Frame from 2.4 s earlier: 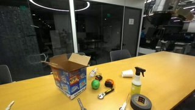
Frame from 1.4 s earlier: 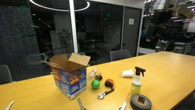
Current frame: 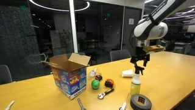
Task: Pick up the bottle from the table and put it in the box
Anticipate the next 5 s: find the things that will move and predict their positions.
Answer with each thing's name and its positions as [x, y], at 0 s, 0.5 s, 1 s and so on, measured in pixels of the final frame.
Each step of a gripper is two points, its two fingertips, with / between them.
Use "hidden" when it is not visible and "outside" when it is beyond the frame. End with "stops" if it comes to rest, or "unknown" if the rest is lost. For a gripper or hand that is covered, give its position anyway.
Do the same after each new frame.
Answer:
spray bottle with yellow label: [136, 82] [134, 83] [134, 83] [135, 83] [136, 83] [137, 78] [130, 66] [119, 53] [108, 50] [97, 47] [88, 46]
gripper: [144, 66]/[136, 68] [142, 66]/[134, 67] [144, 68]/[135, 69] [144, 71]/[137, 71] [142, 72]/[139, 72] [143, 68]/[140, 69] [135, 53]/[132, 54] [121, 38]/[119, 38] [110, 27]/[107, 27] [99, 28]/[96, 29] [88, 32]/[85, 32]

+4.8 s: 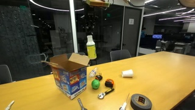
spray bottle with yellow label: [91, 45] [84, 47] [80, 50] [78, 52] [77, 61] [77, 80] [80, 80] stops
open blue cardboard snack box: [69, 76] [69, 76] [69, 76] [69, 76] [70, 76] [76, 77] stops
gripper: [92, 31]/[89, 31] [84, 33]/[81, 34] [81, 37]/[79, 37] [81, 40]/[78, 40] [79, 39]/[75, 40] [83, 37]/[73, 37] [99, 29]/[90, 31] [112, 27]/[103, 28] [119, 35]/[110, 37] [127, 42]/[118, 44] [142, 47]/[131, 49]

